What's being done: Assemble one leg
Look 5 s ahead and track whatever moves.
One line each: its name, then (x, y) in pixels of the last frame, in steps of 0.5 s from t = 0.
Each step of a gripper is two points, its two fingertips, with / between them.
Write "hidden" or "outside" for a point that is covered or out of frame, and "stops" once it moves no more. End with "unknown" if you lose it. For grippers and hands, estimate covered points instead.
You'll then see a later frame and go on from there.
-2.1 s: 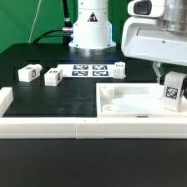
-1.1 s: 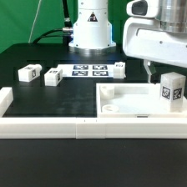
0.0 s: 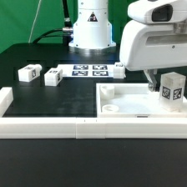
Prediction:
gripper: (158, 90)/outside (166, 89)/(181, 87) (166, 88)/(182, 90) (167, 87)/(180, 91) (166, 86)/(181, 92) (160, 85)/outside (157, 88)/outside (158, 91)/outside (167, 91)/(182, 89) (166, 90)/(183, 90) (166, 89)/(182, 92)

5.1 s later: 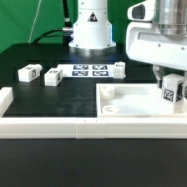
white table leg with markers: (173, 93) (173, 93) (173, 94) (173, 94) (173, 94) (173, 94) (173, 94) (172, 94) (171, 94) (168, 94) (162, 93)
white square tabletop: (141, 103) (141, 103) (141, 103) (141, 103) (141, 103) (141, 103) (141, 103) (140, 103) (139, 103) (137, 102) (132, 101)
gripper: (167, 89)/(181, 92) (170, 88)/(178, 93) (172, 88)/(176, 93) (169, 85)/(181, 98) (161, 87)/outside (158, 90)/outside (157, 92)/outside (164, 92)/(182, 91) (166, 92)/(181, 91) (161, 91)/(177, 93) (146, 88)/(160, 93)

